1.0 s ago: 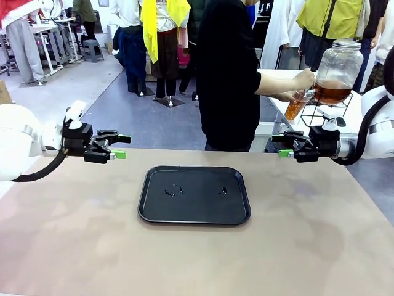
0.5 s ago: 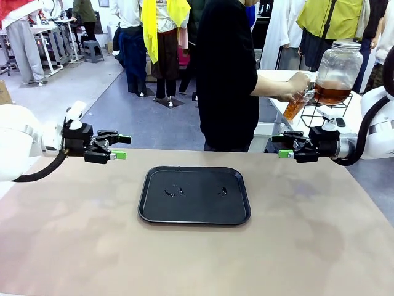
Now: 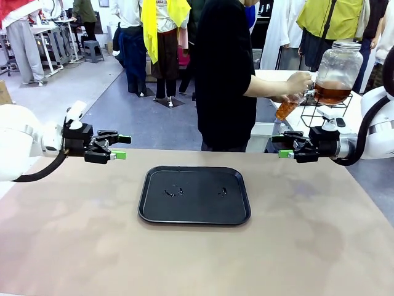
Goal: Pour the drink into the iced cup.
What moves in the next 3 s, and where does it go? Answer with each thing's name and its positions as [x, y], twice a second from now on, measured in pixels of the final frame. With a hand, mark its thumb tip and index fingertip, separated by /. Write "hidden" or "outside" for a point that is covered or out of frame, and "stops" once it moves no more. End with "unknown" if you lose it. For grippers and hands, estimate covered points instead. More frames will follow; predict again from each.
clear plastic cup of iced tea: [289, 107] [277, 104] [294, 76] [308, 84] [311, 88] stops
hand on the left: [309, 77]/[312, 82] [297, 90]/[300, 96] [263, 120]/[265, 126] [244, 137]/[242, 143] [217, 158]/[213, 164] stops
hand on the right: [289, 101]/[295, 100] [275, 97]/[284, 96] [295, 73]/[300, 68] [311, 82]/[315, 77] [312, 85]/[317, 80] outside outside

